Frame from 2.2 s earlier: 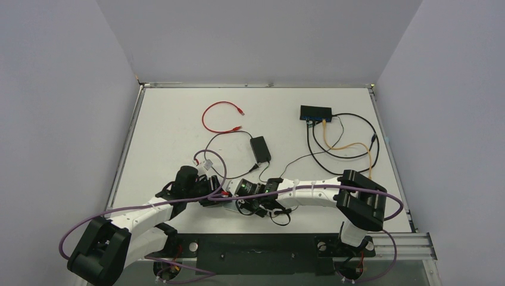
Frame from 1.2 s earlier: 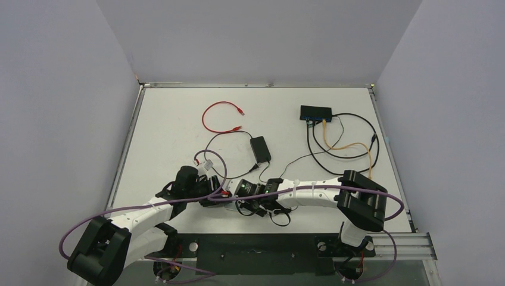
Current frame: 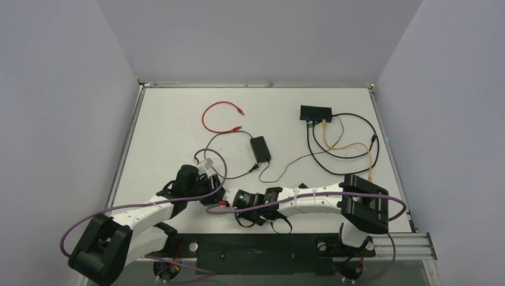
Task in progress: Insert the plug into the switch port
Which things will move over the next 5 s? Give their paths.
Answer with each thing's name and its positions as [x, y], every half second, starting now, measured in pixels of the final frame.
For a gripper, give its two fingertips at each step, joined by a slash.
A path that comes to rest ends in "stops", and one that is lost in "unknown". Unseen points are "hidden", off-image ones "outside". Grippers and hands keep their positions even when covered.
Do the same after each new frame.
robot's left gripper: [224, 199]/[231, 198] [224, 199]/[231, 198] [223, 201]/[231, 199] [225, 195]/[233, 193] [230, 201]/[236, 199] [233, 204]/[238, 202] [235, 203]/[238, 202] [237, 204]/[238, 203] stops
robot's right gripper: [255, 217]/[256, 215] [256, 213]/[257, 212] [260, 214]/[261, 212] [259, 211]/[259, 209] [251, 210]/[252, 208] [244, 207]/[245, 204] [243, 209]/[243, 207] [243, 208]/[243, 206] [244, 208]/[244, 206] [249, 204]/[251, 196] [259, 190]/[270, 175]

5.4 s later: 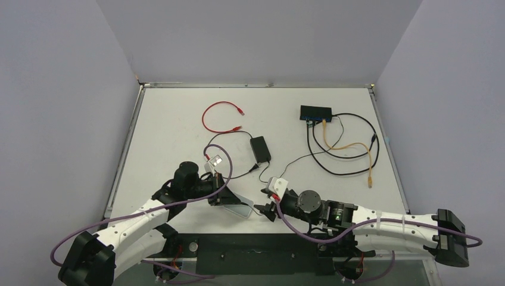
robot's left gripper: [240, 201]/[241, 201] [240, 201]/[241, 201] [240, 202]/[241, 201] [240, 202]/[240, 202] [240, 202]/[240, 202] [239, 203]/[241, 202] [230, 200]/[237, 199] [223, 196]/[232, 194] stops
robot's right gripper: [254, 204]/[260, 191] [247, 208]/[250, 197] [245, 208]/[247, 200] [244, 207]/[245, 201] [243, 207]/[244, 204] [243, 206]/[244, 204] [254, 210]/[255, 208] [261, 215]/[262, 213] [258, 216]/[259, 214] stops

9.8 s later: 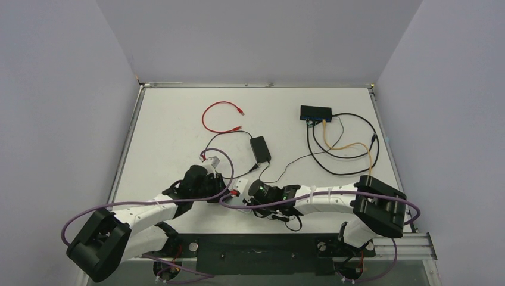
small light grey switch box: [239, 202] [241, 204] [240, 206] [241, 209] [243, 210] [245, 211] [245, 211] [245, 211] [240, 213] stops
black barrel plug on thin cord: hidden hidden [257, 206] [259, 207] [261, 208] [262, 209] [262, 209] [262, 209] [254, 203] [249, 200] [248, 200]
small black wall adapter: hidden hidden hidden hidden hidden [290, 194] [287, 191] [273, 174] [244, 159] [231, 163] [230, 166]
robot's left gripper: [229, 195]/[233, 195] [227, 198]/[232, 198] [224, 206]/[229, 206] [226, 212]/[231, 211] [229, 216]/[236, 216] [229, 215]/[238, 215] [228, 215]/[237, 215] [227, 214]/[236, 214] [223, 210]/[232, 209] [217, 204]/[225, 201] [212, 203]/[221, 199]
robot's right gripper: [255, 207]/[255, 205] [255, 207]/[256, 204] [256, 203]/[259, 196] [274, 182]/[282, 178] [288, 187]/[306, 187] [290, 191]/[305, 192] [290, 191]/[302, 192] [275, 167]/[287, 167] [246, 153]/[257, 150] [224, 161]/[233, 155] [224, 168]/[237, 160]

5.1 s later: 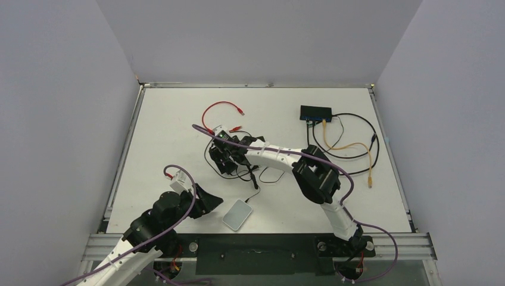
red ethernet cable: [222, 117] [222, 117] [222, 117] [222, 117] [221, 118] [219, 125] [213, 132] [211, 135] stops
robot's right gripper: [224, 168]/[238, 159] [226, 136]/[243, 129] [229, 121]/[244, 116] [222, 126]/[236, 123] [221, 130]/[232, 128] [218, 141]/[227, 138] [213, 149]/[220, 145] [209, 152]/[219, 147] [205, 156]/[214, 150] [206, 158]/[214, 151] [207, 154]/[211, 151]

